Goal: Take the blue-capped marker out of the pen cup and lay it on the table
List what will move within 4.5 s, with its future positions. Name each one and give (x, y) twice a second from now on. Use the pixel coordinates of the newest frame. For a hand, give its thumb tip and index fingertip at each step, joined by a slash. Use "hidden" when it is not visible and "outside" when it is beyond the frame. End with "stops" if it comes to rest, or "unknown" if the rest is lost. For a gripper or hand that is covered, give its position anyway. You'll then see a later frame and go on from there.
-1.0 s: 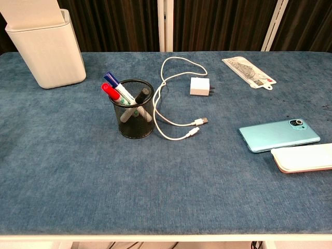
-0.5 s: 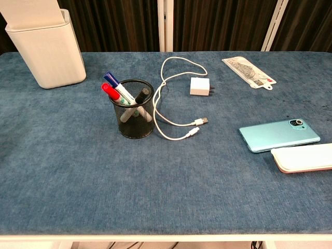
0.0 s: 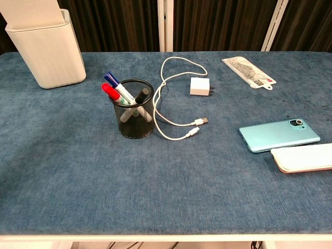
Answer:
blue-capped white marker: (128, 96) (128, 96) (128, 96) (128, 96) (128, 97) (126, 96) (123, 85) (111, 52) (74, 31) (65, 99)
five-fingered robot hand: outside (50, 85)/(78, 44) (83, 88)/(104, 60) (100, 87)/(116, 69) (103, 85)/(115, 74) (107, 84)/(116, 74) (115, 71)/(112, 63) (113, 42)/(109, 33) outside (17, 56)/(34, 11)

